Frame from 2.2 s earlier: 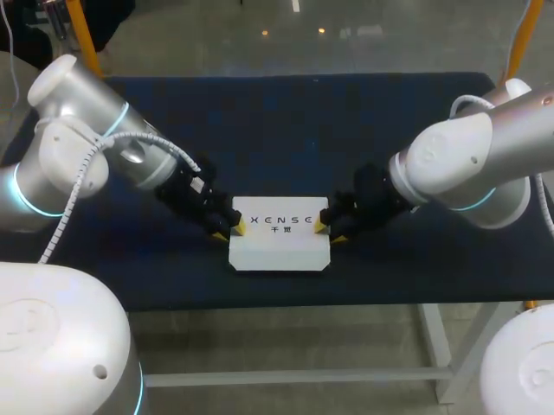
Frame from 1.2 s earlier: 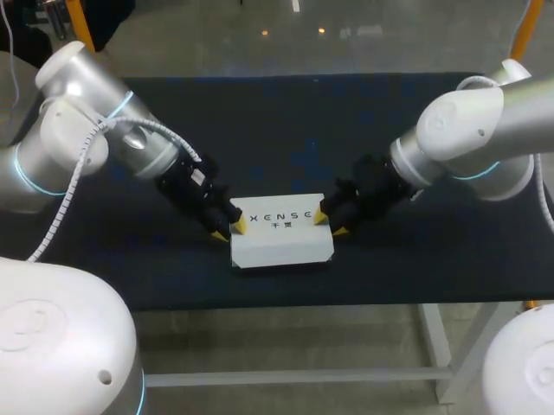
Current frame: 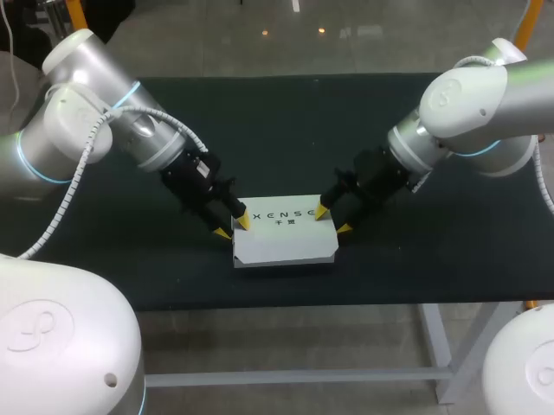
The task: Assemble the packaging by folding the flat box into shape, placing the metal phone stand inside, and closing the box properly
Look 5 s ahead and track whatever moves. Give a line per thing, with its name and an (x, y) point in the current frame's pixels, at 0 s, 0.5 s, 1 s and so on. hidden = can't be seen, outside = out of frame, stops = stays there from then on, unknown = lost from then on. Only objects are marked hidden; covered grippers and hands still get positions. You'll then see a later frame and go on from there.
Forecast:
robot's left gripper: (235, 227) (235, 225) (235, 222) (236, 214) (234, 211) (236, 208) (237, 204) (238, 204) (239, 203) (237, 200) (237, 197)
robot's right gripper: (331, 222) (332, 219) (332, 216) (331, 214) (332, 211) (331, 207) (331, 204) (333, 201) (332, 201) (331, 198) (329, 197)

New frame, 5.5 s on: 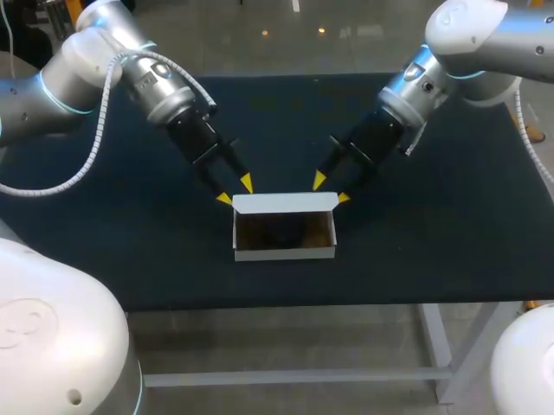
robot's left gripper: (238, 194) (238, 192) (238, 191) (238, 191) (236, 193) (236, 199) (238, 204) (237, 209) (237, 211) (237, 210) (226, 199)
robot's right gripper: (328, 195) (326, 195) (326, 194) (326, 195) (326, 197) (325, 199) (325, 201) (325, 203) stops

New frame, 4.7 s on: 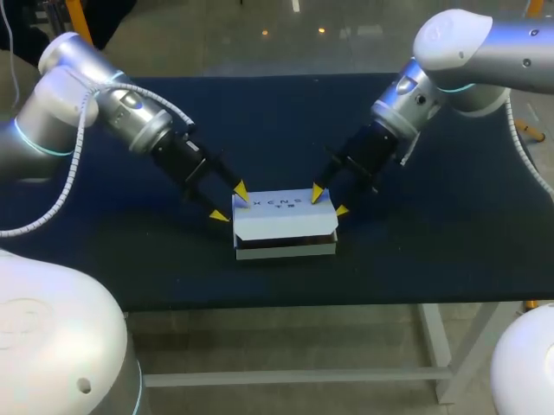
robot's left gripper: (233, 207) (225, 192) (231, 170) (237, 171) (240, 175) (245, 196) (250, 200) (252, 209) (258, 214) (263, 216) (267, 217)

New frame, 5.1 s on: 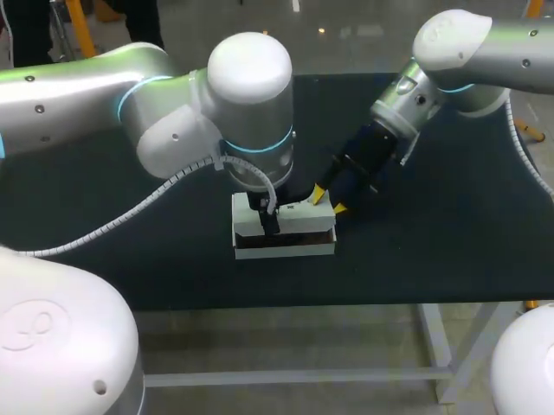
robot's left gripper: (269, 216) (269, 219) (270, 222) (271, 227) (271, 229) (269, 230) (268, 230) (268, 230) (268, 231) (267, 232) (263, 228)
robot's right gripper: (326, 207) (326, 207) (328, 208) (331, 209) (332, 209) (336, 208) (330, 215) (332, 225) stops

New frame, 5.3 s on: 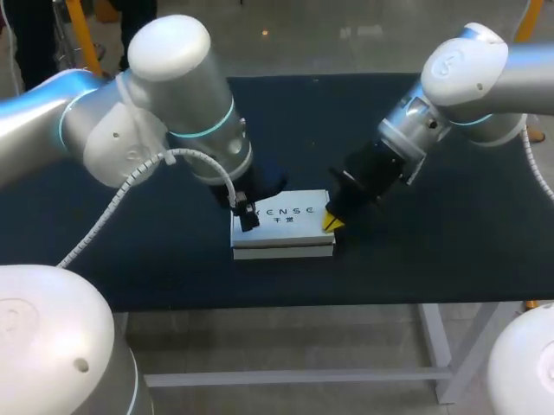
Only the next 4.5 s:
robot's left gripper: (253, 221) (246, 222) (246, 225) (244, 232) (247, 229) (245, 233) (247, 232) (253, 231) (268, 248) (270, 260)
robot's right gripper: (330, 226) (329, 226) (329, 227) (329, 232) (329, 226) (331, 231) (330, 227) (351, 199) (383, 176) (408, 167)

